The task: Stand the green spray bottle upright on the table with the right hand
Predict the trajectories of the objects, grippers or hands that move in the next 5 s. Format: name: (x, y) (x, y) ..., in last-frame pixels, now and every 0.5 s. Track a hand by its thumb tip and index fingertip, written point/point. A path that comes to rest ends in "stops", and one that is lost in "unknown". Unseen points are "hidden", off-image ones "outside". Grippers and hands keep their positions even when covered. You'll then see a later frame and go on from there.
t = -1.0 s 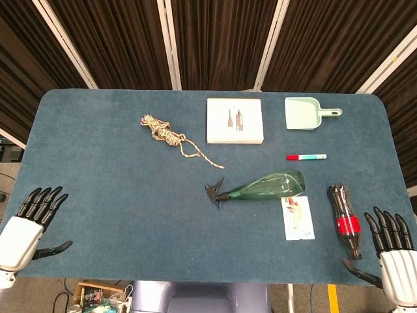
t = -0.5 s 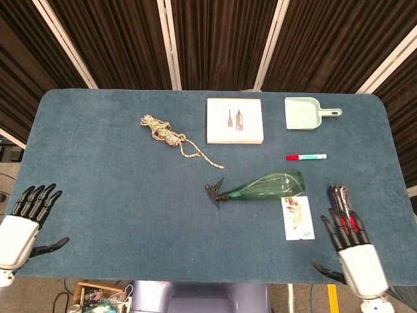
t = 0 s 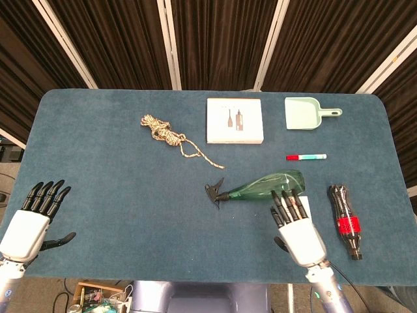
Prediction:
green spray bottle: (263, 187) (263, 187) (263, 187) (264, 187) (264, 186) (258, 183) (235, 190) (235, 180) (239, 177) (240, 182) (239, 185)
left robot hand: (76, 233)/(70, 187) (78, 230)/(73, 183) (80, 227)/(77, 180) (82, 224)/(79, 178) (80, 223)/(77, 177) (81, 224)/(77, 178) (79, 227)/(75, 180) (80, 229)/(77, 182) (81, 229)/(78, 182) (81, 230)/(79, 184) (82, 232)/(81, 185)
right robot hand: (275, 238)/(272, 208) (250, 212)/(243, 181) (247, 197)/(241, 169) (245, 192)/(240, 166) (240, 192)/(234, 165) (237, 192)/(230, 162) (228, 205)/(218, 164) (231, 197)/(230, 148) (237, 185)/(239, 160) (238, 190)/(240, 169) (237, 195)/(238, 170)

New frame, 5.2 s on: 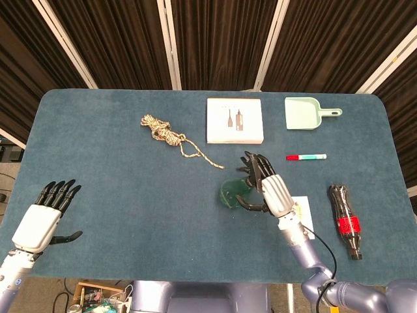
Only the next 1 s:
right robot hand: (237, 196)/(238, 169) (238, 198)/(242, 159) (238, 213)/(246, 166)

